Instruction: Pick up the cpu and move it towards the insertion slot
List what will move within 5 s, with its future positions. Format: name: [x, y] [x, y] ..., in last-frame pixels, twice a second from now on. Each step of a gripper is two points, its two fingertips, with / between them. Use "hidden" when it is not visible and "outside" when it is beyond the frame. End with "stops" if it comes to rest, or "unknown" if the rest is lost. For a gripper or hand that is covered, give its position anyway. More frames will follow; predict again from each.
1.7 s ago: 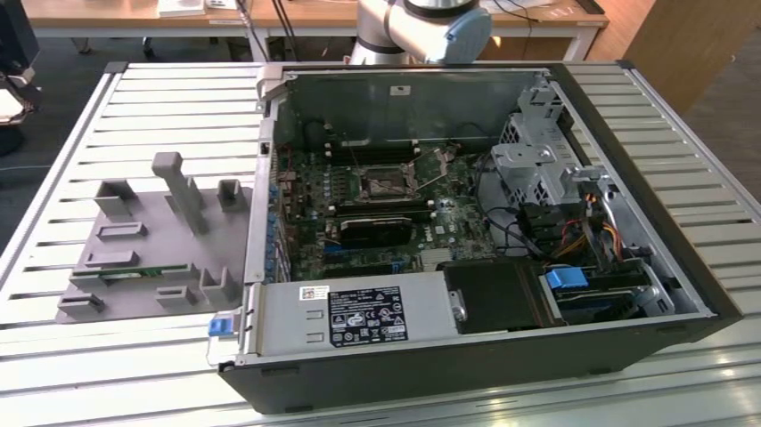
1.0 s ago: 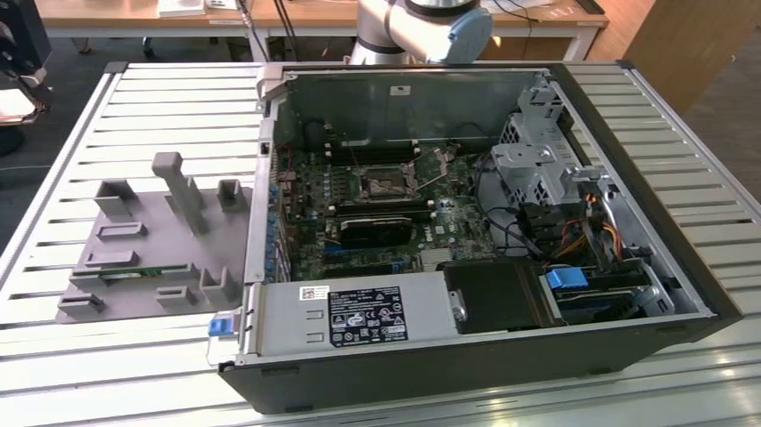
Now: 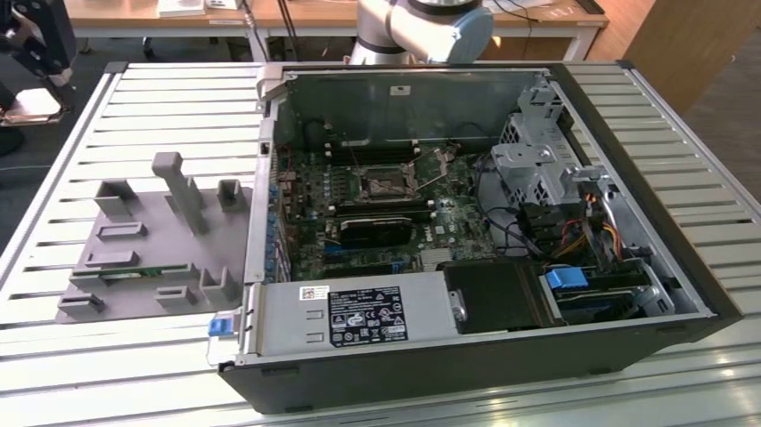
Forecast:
square silver CPU: [33, 107] [49, 106] [65, 105] [80, 104] [93, 104] [107, 104] [120, 103] [134, 103] [147, 103] [164, 103] [183, 103]
gripper: [71, 105]/[20, 110] [86, 105]/[35, 110] [100, 104]/[49, 110] [113, 104]/[63, 109] [127, 104]/[78, 109] [141, 103]/[91, 109] [154, 103]/[104, 108] [167, 103]/[118, 108] [181, 102]/[133, 107] [197, 102]/[149, 107] [214, 102]/[167, 106]

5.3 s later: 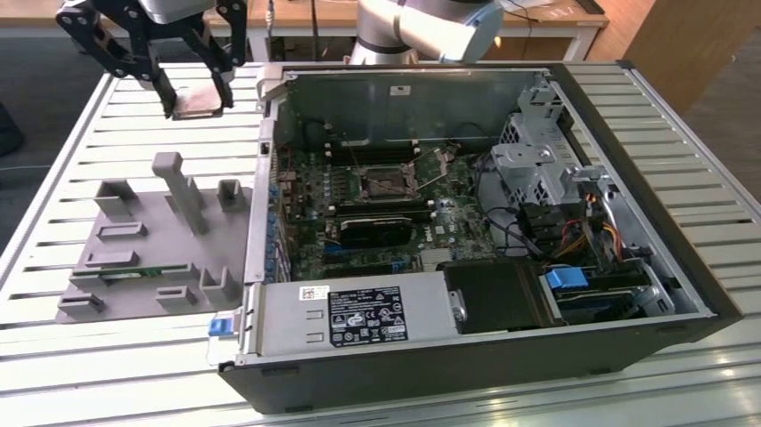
square silver CPU: [196, 102] [215, 101] [232, 101] [247, 101] [265, 100] [284, 99] [303, 98] [324, 98] [344, 98] [363, 97] [380, 96]
gripper: [225, 101]/[178, 106] [243, 101]/[196, 106] [261, 101]/[215, 105] [278, 100]/[231, 105] [294, 100]/[248, 105] [310, 99]/[264, 104] [327, 99]/[282, 104] [347, 99]/[303, 103] [366, 98]/[322, 103] [386, 98]/[343, 102] [404, 97]/[362, 102]

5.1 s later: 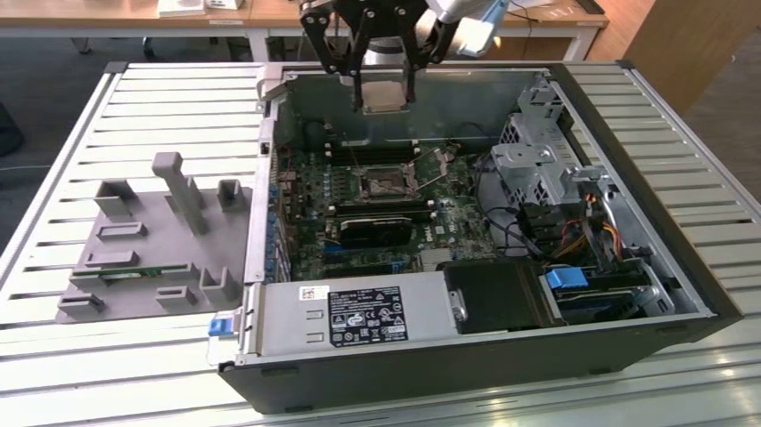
square silver CPU: [383, 96] [396, 94] [403, 90] [404, 85] [405, 79] [405, 73] [405, 69] stops
gripper: [408, 97]/[366, 102] [421, 96]/[379, 100] [425, 90]/[384, 94] [426, 85]/[386, 88] [426, 80]/[386, 83] [426, 75]/[387, 78] [425, 71]/[387, 73] stops

